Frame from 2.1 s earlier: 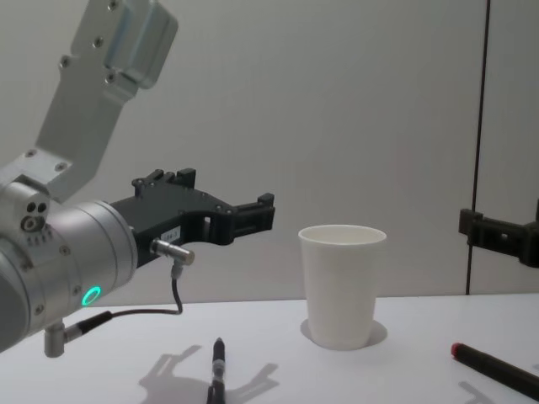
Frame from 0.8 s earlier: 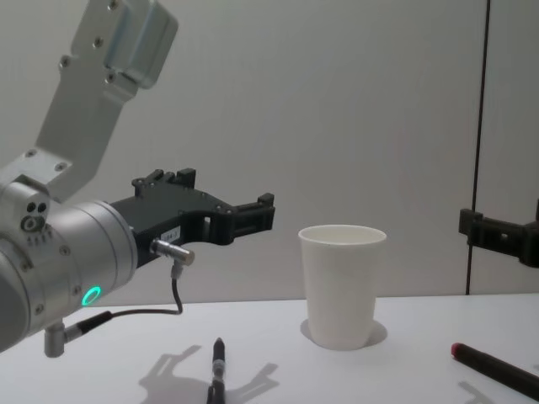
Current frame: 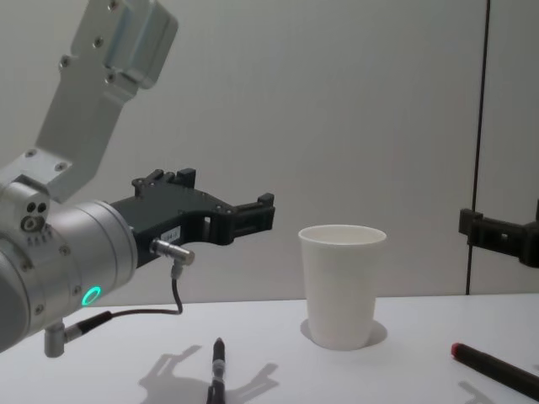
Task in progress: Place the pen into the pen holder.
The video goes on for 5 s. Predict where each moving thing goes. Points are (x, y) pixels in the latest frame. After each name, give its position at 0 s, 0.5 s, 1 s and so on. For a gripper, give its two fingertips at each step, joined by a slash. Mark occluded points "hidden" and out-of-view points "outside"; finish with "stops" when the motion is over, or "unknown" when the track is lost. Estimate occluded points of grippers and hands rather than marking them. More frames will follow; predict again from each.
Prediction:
right gripper: (466, 219)/(537, 208) (464, 220)/(537, 208) (468, 228)/(537, 216) (499, 256)/(537, 244) (527, 288)/(537, 274) (510, 321)/(537, 307) (501, 356)/(537, 341) (501, 376)/(537, 360) (497, 381)/(537, 365) (494, 385)/(537, 370) (497, 386)/(537, 372)

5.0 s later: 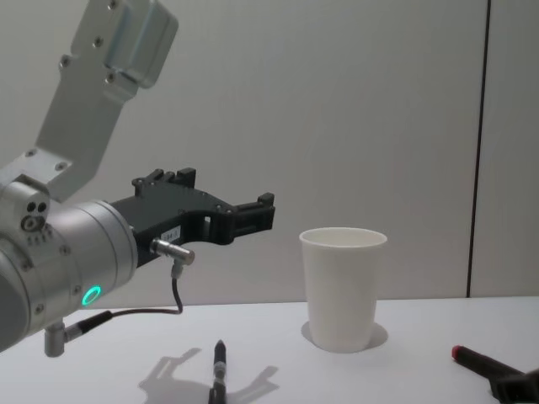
black marker with red ends: (515, 379) (515, 379) (519, 379) (523, 370) (518, 348) (510, 282) (466, 222) (423, 162) (384, 131) (352, 136) (335, 149)
right gripper: (497, 386)/(537, 372) (500, 384)/(537, 371) (509, 382)/(537, 369) (515, 371)/(532, 361) (509, 348)/(526, 338) (500, 279)/(519, 269) (456, 216)/(474, 207) (412, 154)/(430, 144) (371, 121)/(389, 112) (340, 127)/(357, 118) (322, 139)/(339, 130)

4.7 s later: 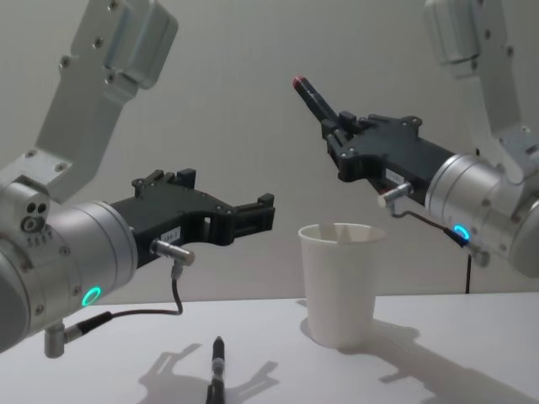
black marker with red ends: (340, 136) (332, 157) (316, 174) (310, 212) (349, 252) (358, 261) stops
right gripper: (328, 127)/(345, 119) (318, 147)/(335, 138) (301, 164)/(318, 155) (285, 176)/(307, 164) (270, 186)/(312, 162) (277, 167)/(332, 140) (291, 145)/(355, 119) (320, 148)/(387, 124) (373, 171)/(444, 152) (427, 194)/(500, 180) (449, 208)/(522, 196)

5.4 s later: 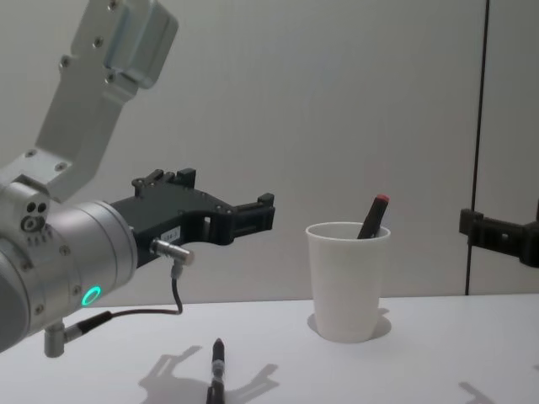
left gripper: (188, 176)/(267, 201) (186, 180)/(265, 205) (178, 205)/(259, 227) (180, 240)/(262, 260) (181, 275)/(265, 290) (175, 305)/(259, 312) (166, 328)/(248, 330) (168, 340)/(250, 344) (173, 344)/(255, 352) (179, 351)/(262, 363) (187, 361)/(270, 374)

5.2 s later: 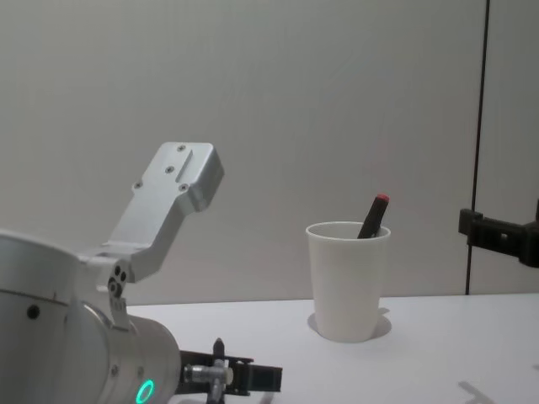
black ballpoint pen: (217, 382) (217, 382) (217, 382) (217, 382) (218, 382) (221, 383) (224, 379) (220, 364) (216, 349) (199, 276) (213, 203)
left gripper: (190, 364)/(273, 378) (195, 370)/(278, 385) (203, 374)/(274, 387) (210, 376)/(267, 386) (214, 377)/(263, 386) (217, 377)/(255, 384) (222, 374)/(238, 377) (218, 359)/(233, 363) (214, 343)/(228, 348) (195, 274)/(208, 279) (209, 199)/(220, 207)

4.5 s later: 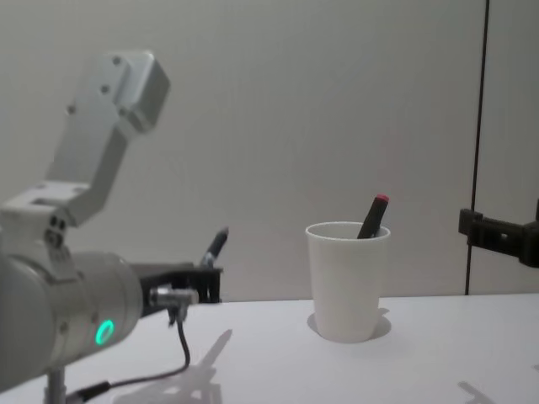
black ballpoint pen: (199, 276) (213, 203) (262, 171) (313, 159) (363, 159) (414, 160) (430, 160) (433, 161) stops
left gripper: (195, 274)/(208, 279) (209, 199)/(220, 207) (257, 167)/(267, 174) (307, 155)/(316, 162) (357, 156)/(367, 163) (408, 158)/(417, 165) (423, 159)/(432, 166) stops
right gripper: (466, 219)/(537, 208) (466, 219)/(537, 208) (466, 219)/(537, 208) (464, 218)/(537, 207) (462, 215)/(536, 206) (459, 213)/(534, 205) (490, 199)/(537, 208) (510, 168)/(537, 201) (517, 129)/(537, 186) (516, 93)/(534, 171) (492, 76)/(515, 157)

